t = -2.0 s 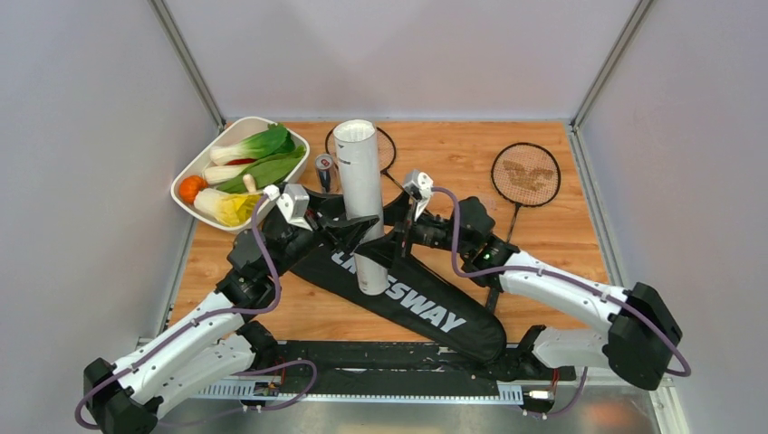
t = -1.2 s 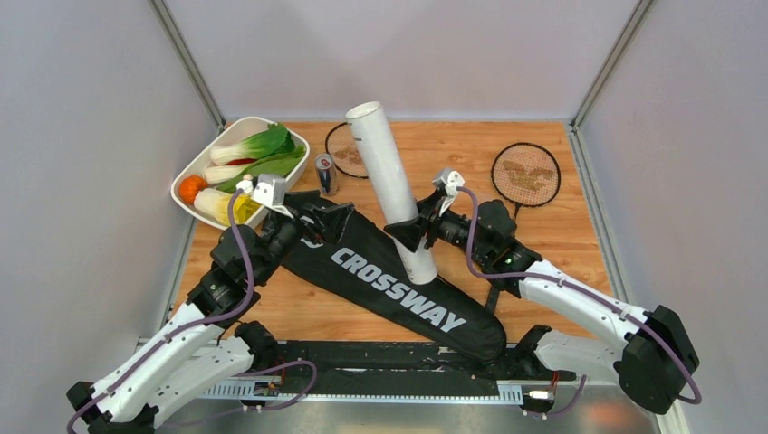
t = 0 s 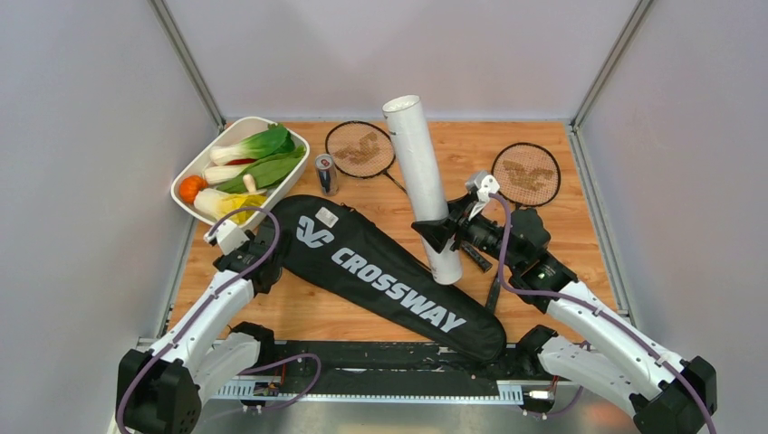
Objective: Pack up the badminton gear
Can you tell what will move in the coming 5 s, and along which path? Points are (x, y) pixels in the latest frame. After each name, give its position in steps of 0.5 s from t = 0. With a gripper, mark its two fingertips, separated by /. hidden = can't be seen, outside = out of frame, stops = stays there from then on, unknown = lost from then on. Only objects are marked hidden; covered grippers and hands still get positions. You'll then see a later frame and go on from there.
white shuttlecock tube: (424, 189) (425, 189) (426, 189) (429, 188) (425, 202) (424, 208) (430, 201) (428, 202) (419, 209) (413, 212) (408, 211)
white shuttlecock: hidden hidden hidden hidden (283, 193) (299, 196) (325, 201) (337, 207) (337, 212) (339, 211) (341, 204)
robot's left gripper: (238, 276)/(253, 259) (246, 280)/(257, 269) (241, 278)/(252, 265) (249, 268)/(249, 268) (260, 211)/(260, 211) (326, 191)/(326, 191) (336, 207)/(336, 207) (340, 208)/(340, 208) (339, 209)/(343, 205) (325, 214)/(338, 211) (307, 191)/(323, 191)
robot's right gripper: (413, 223)/(427, 208) (415, 222)/(429, 207) (417, 221)/(431, 206) (419, 219)/(434, 204) (419, 231)/(432, 215) (424, 228)/(437, 208) (443, 206)/(456, 187) (441, 204)/(453, 185) (430, 211)/(440, 192) (424, 215)/(434, 195) (420, 217)/(430, 197)

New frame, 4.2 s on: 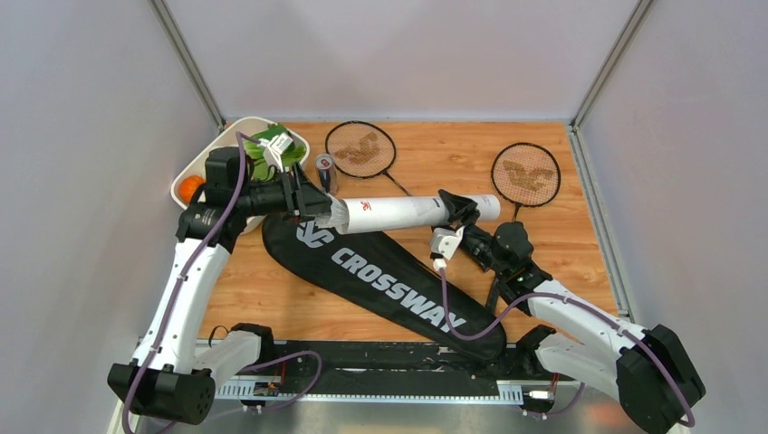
white shuttlecock tube: (415, 212) (410, 211) (405, 210) (406, 210) (406, 212) (403, 209) (400, 200) (398, 193) (381, 205) (364, 218) (358, 219)
robot's left gripper: (335, 211)/(342, 207) (319, 205)/(334, 204) (311, 187)/(318, 188) (346, 200)/(347, 201) (354, 199)/(355, 199) (349, 197)/(358, 199) (308, 172)/(332, 177) (340, 193)/(357, 205) (368, 195)/(377, 216) (383, 202)/(387, 223) (374, 203)/(383, 220)
robot's right gripper: (427, 213)/(437, 193) (421, 216)/(431, 196) (418, 220)/(429, 199) (416, 221)/(427, 200) (417, 224)/(427, 203) (417, 225)/(427, 205) (412, 222)/(424, 202) (398, 220)/(412, 202) (377, 234)/(385, 216) (359, 254)/(364, 235) (364, 245)/(380, 223)

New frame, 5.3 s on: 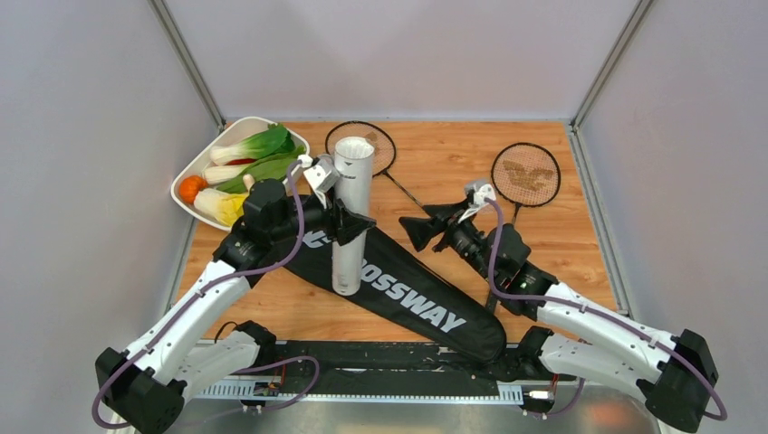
white shuttlecock tube: (350, 216) (343, 220) (335, 224) (336, 227) (337, 230) (336, 234) stops
clear plastic tube lid: hidden hidden (479, 201) (462, 188) (445, 173) (418, 185) (402, 199) (397, 203) stops
robot's left gripper: (362, 203)/(375, 221) (345, 207)/(361, 226) (343, 212)/(359, 230) (343, 212)/(358, 231) (343, 218)/(357, 239) (346, 220)/(356, 243) (345, 222)/(355, 246) stops
robot's right gripper: (401, 217)/(424, 206) (481, 194)/(494, 200) (484, 205)/(491, 208) (489, 206)/(489, 206) (462, 166)/(462, 166) (422, 181)/(422, 181) (406, 191)/(406, 191) (403, 195)/(403, 195) (401, 194)/(401, 194) (402, 199)/(402, 199) (401, 200)/(401, 200)

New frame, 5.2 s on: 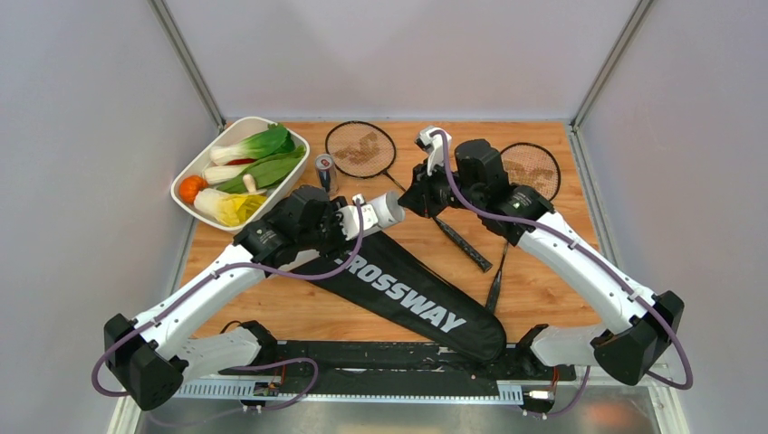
white shuttlecock tube: (336, 236) (336, 236) (335, 238) (331, 245) (331, 245) (341, 233) (355, 219) (365, 210) (368, 204) (394, 180) (434, 154)
clear plastic tube lid: (394, 207) (394, 207) (392, 208) (388, 218) (389, 217) (385, 196) (371, 173) (358, 151) (358, 135) (389, 102) (430, 76)
robot's left gripper: (340, 223)/(350, 246) (339, 223)/(348, 246) (339, 223)/(349, 246) (334, 232)/(343, 255) (335, 236)/(343, 260) (354, 211)/(365, 236) (369, 210)/(380, 235) (385, 196)/(395, 221) (386, 193)/(396, 216) (382, 187)/(400, 211) (358, 205)/(381, 230)
robot's right gripper: (399, 202)/(401, 200) (397, 205)/(405, 200) (389, 205)/(395, 200) (381, 215)/(386, 210) (378, 225)/(384, 217) (418, 201)/(433, 177) (404, 234)/(418, 202) (375, 254)/(383, 215) (362, 235)/(367, 219) (377, 220)/(384, 204) (434, 152)/(448, 146)

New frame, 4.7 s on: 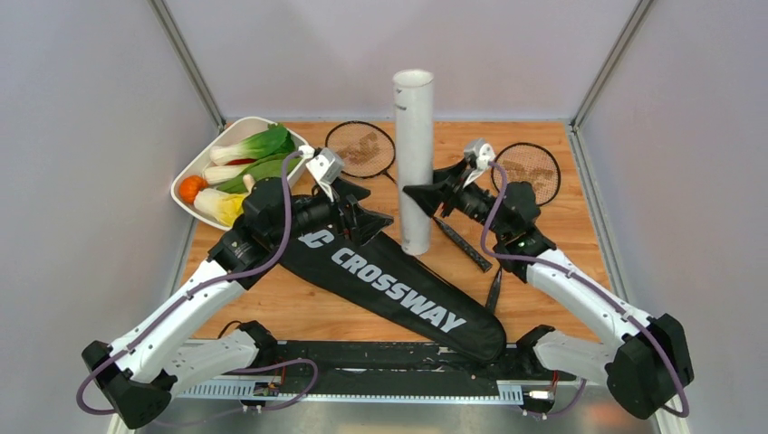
white shuttlecock tube: (414, 162) (451, 148) (457, 157) stops
clear plastic tube lid: (413, 79) (445, 73) (445, 100) (444, 107) stops
black Crossway racket bag: (378, 275) (378, 275) (378, 275) (378, 275) (378, 275) (377, 276) (373, 280) (366, 288) (364, 295) stops
robot's left gripper: (371, 193)/(392, 217) (343, 211)/(369, 233) (316, 207)/(349, 223) (302, 222)/(336, 219) (303, 248)/(328, 236) (310, 257)/(334, 244) (328, 256)/(350, 242) (343, 258)/(361, 242) (357, 265)/(358, 264) stops
robot's right gripper: (406, 185)/(417, 173) (447, 145)/(463, 143) (448, 158)/(470, 156) (440, 164)/(466, 160) (413, 236)/(427, 229) (399, 263)/(405, 259) (389, 267)/(390, 267) (376, 276)/(376, 275) (370, 285)/(371, 284) (378, 259)/(393, 251) (415, 211)/(432, 206)

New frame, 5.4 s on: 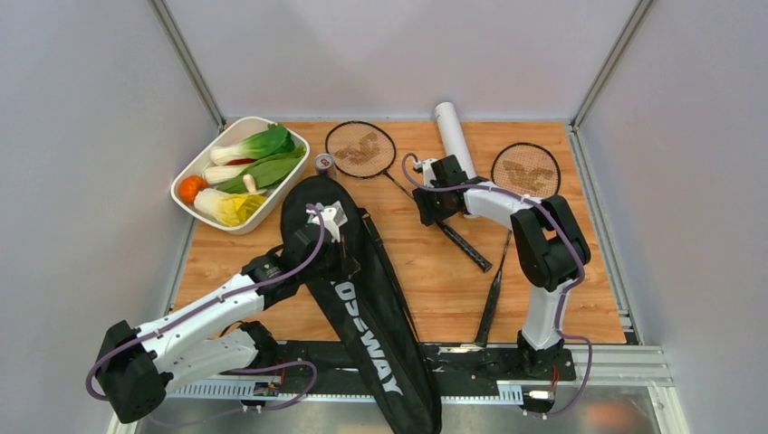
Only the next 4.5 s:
black Crossway racket bag: (359, 297) (359, 295) (361, 291) (369, 284) (372, 279) (365, 281) (348, 270) (337, 264) (346, 261) (371, 237)
black badminton racket: (407, 193) (413, 209) (423, 217) (435, 222) (435, 233) (432, 239) (431, 240) (430, 239) (437, 251) (463, 269)
silver drink can: (326, 174) (326, 174) (327, 172) (329, 167) (340, 158) (348, 156) (350, 156) (349, 156) hidden hidden
robot's left gripper: (358, 266)/(358, 266) (358, 263)/(358, 263) (349, 262)/(349, 262) (365, 247)/(365, 247) (371, 243)/(371, 243) (366, 243)/(366, 243) (335, 235)/(335, 235) (325, 229)/(325, 229) (337, 226)/(337, 226) (366, 197)/(366, 197)
robot's right gripper: (423, 221)/(436, 214) (427, 232)/(428, 232) (438, 265)/(438, 265) (448, 245)/(449, 245) (443, 272)/(444, 272) (440, 274)/(445, 273) (421, 231)/(435, 230) (419, 213)/(425, 212) (432, 218)/(432, 218) (458, 235)/(458, 235)

